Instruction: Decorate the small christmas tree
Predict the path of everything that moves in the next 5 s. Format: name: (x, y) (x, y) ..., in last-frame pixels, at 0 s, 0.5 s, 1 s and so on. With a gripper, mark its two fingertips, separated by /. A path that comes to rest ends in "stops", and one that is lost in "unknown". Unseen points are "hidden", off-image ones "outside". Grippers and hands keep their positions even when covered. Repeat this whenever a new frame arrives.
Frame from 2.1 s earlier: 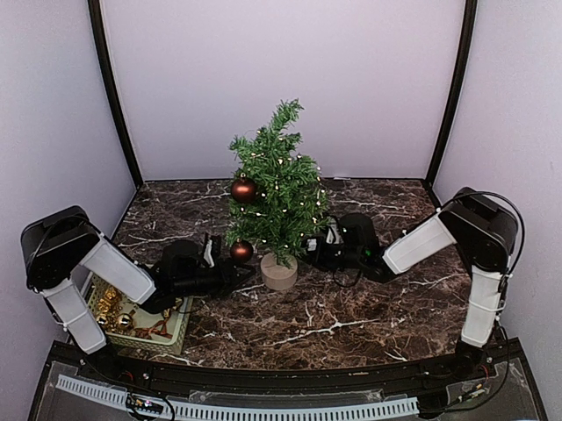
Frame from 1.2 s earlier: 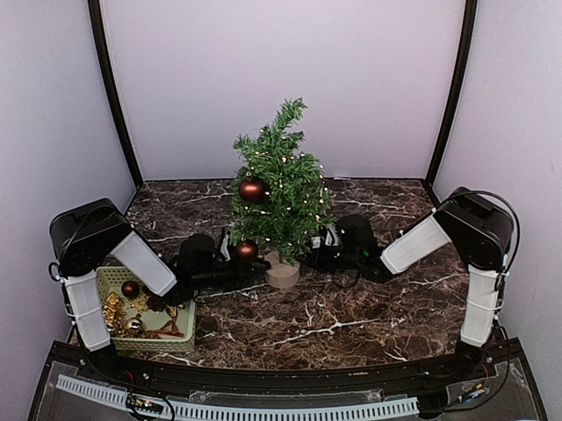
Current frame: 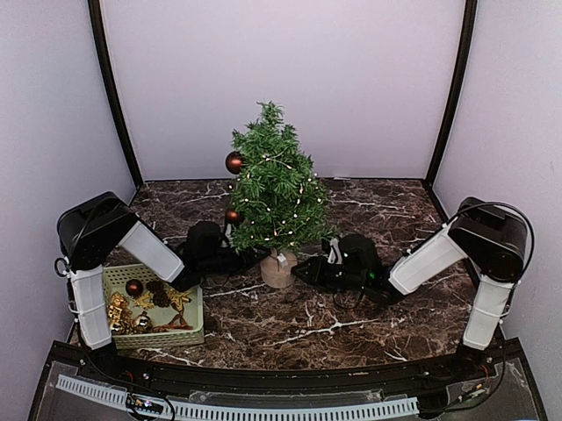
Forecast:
robot's left gripper: (263, 256)/(269, 251) (227, 229)/(235, 223) (172, 230)/(185, 221) (151, 273)/(165, 262) (127, 297)/(140, 283) (130, 308)/(140, 297) (129, 307)/(138, 298) (132, 309)/(135, 305) (130, 282)/(130, 282) (126, 258)/(126, 258) (149, 282)/(150, 282)
robot's right gripper: (293, 270)/(299, 274) (317, 247)/(327, 253) (340, 233)/(353, 239) (342, 231)/(357, 236) (344, 233)/(360, 237) (347, 228)/(364, 231) (349, 229)/(366, 232) (350, 229)/(366, 232) (350, 230)/(366, 233) (349, 230)/(366, 233) (345, 235)/(361, 238)

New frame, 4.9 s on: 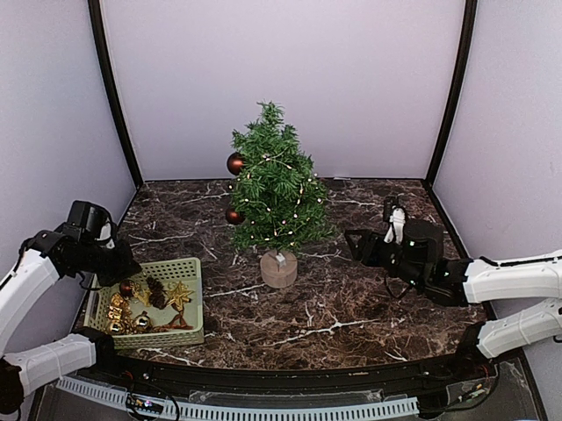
robot's left gripper: (140, 269)/(140, 269) (143, 285)/(152, 279) (137, 288)/(148, 279) (159, 287)/(172, 281) (177, 292)/(188, 289) (181, 299)/(191, 295) (176, 299)/(189, 295) (182, 291)/(195, 288) (166, 288)/(181, 284) (160, 302)/(174, 296) (174, 291)/(183, 288)
robot's right gripper: (347, 232)/(363, 235) (342, 234)/(358, 237) (345, 230)/(361, 233) (346, 230)/(362, 233) (348, 230)/(364, 233) (351, 230)/(367, 233) (351, 230)/(367, 233) (353, 229)/(369, 233) (355, 229)/(370, 233) (358, 231)/(374, 235) (364, 230)/(379, 235)

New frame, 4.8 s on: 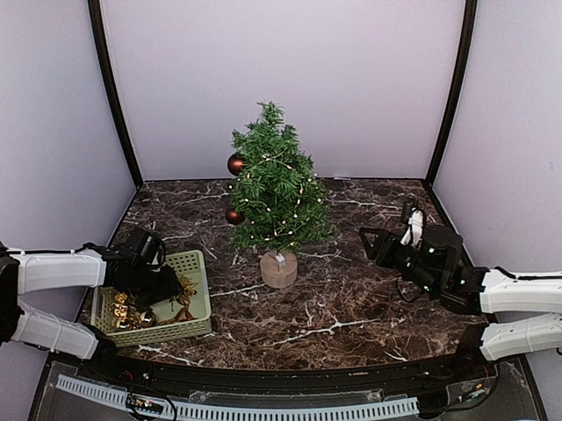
small christmas tree: (278, 199) (278, 199) (278, 199) (278, 199) (264, 198) (259, 198) stops
pale green basket: (152, 299) (153, 299) (154, 298) (154, 298) (154, 298) (154, 298) (154, 298) (157, 300) (163, 304) (172, 308) (179, 311)
gold star topper: (184, 289) (186, 289) (187, 289) (187, 289) (187, 289) (187, 289) (187, 289) (190, 290) (198, 295) (208, 299) (216, 302)
robot's left gripper: (170, 295)/(183, 290) (178, 289)/(180, 288) (177, 286)/(178, 286) (168, 286)/(175, 280) (164, 290)/(179, 279) (152, 245)/(167, 235) (174, 267)/(186, 260) (200, 304)/(212, 298) (221, 327)/(231, 325) (234, 329)/(245, 330) (182, 307)/(201, 302)
robot's right gripper: (362, 230)/(377, 234) (362, 232)/(378, 236) (354, 229)/(370, 231) (325, 228)/(342, 224) (239, 237)/(265, 227) (203, 261)/(230, 251) (205, 272)/(234, 256) (219, 261)/(250, 244) (242, 255)/(275, 240) (255, 254)/(288, 241) (274, 251)/(306, 241)

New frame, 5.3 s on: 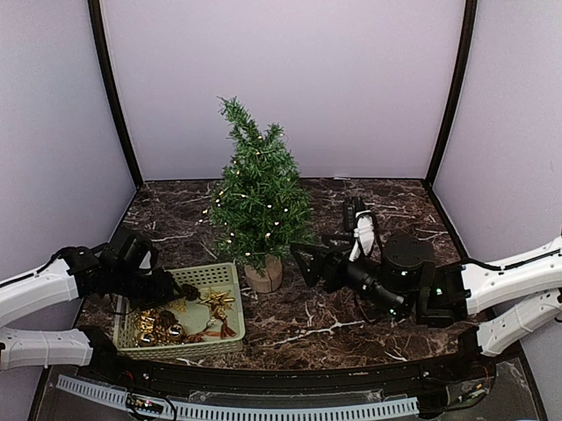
gold star topper: (216, 302) (216, 302) (216, 302) (216, 302) (217, 304) (209, 310) (202, 313) (201, 312) (199, 312) (199, 295) (186, 268)
robot's left gripper: (167, 301)/(183, 294) (184, 294)/(195, 292) (203, 295)/(214, 291) (213, 296)/(225, 295) (226, 292)/(236, 293) (211, 305)/(221, 307) (214, 295)/(222, 297) (214, 303)/(222, 306) (209, 305)/(216, 308) (207, 279)/(211, 281) (188, 247)/(192, 246)
robot's right gripper: (292, 245)/(323, 237) (310, 235)/(339, 231) (302, 237)/(331, 232) (297, 242)/(326, 236) (301, 239)/(329, 234) (303, 241)/(331, 236) (306, 240)/(333, 236) (310, 240)/(337, 236) (317, 241)/(343, 238) (323, 234)/(349, 233) (284, 235)/(312, 222)

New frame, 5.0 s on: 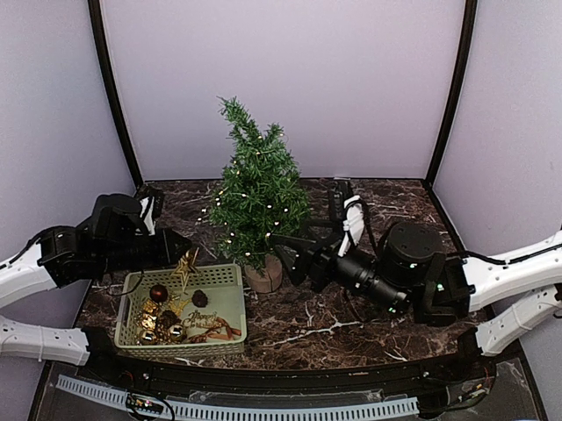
gold star topper: (185, 266) (191, 260) (197, 262) (199, 262) (213, 255) (230, 286) (236, 317) (238, 319) (238, 298) (246, 222) (255, 180)
robot's left gripper: (187, 245)/(190, 244) (194, 246)/(196, 244) (193, 245)/(194, 243) (193, 248)/(194, 245) (177, 243)/(182, 236) (198, 269)/(194, 281) (221, 292)/(216, 310) (229, 299)/(228, 303) (227, 300)/(226, 300) (231, 216)/(231, 216) (215, 174)/(215, 174)
robot's right gripper: (271, 239)/(300, 224) (199, 267)/(233, 251) (183, 273)/(214, 265) (197, 268)/(198, 268) (216, 265)/(217, 265) (234, 300)/(235, 299) (239, 311)/(239, 311) (238, 314)/(238, 314) (238, 317)/(249, 297) (312, 227)/(321, 216) (261, 195)/(268, 184)

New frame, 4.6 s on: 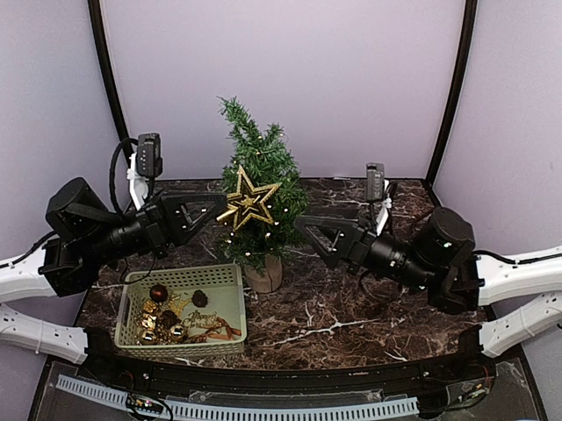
gold star topper: (249, 201) (258, 173) (267, 144) (276, 116) (277, 94) (264, 91) (254, 90) (248, 81) (242, 76) (239, 79) (244, 73)
robot's left gripper: (226, 197)/(226, 197) (213, 172)/(213, 172) (219, 173)/(218, 174) (206, 146)/(219, 151) (233, 131)/(248, 140) (237, 122)/(250, 131) (239, 116)/(251, 123) (246, 112)/(249, 114) (255, 112)/(256, 112) stops
robot's right gripper: (297, 223)/(306, 212) (255, 185)/(259, 176) (248, 177)/(248, 177) (285, 110)/(286, 110) (281, 93)/(282, 93) (261, 90)/(262, 90) (257, 86)/(258, 86) (252, 79)/(253, 79) (240, 81)/(241, 81) (235, 83)/(236, 82) (243, 74)/(244, 73)

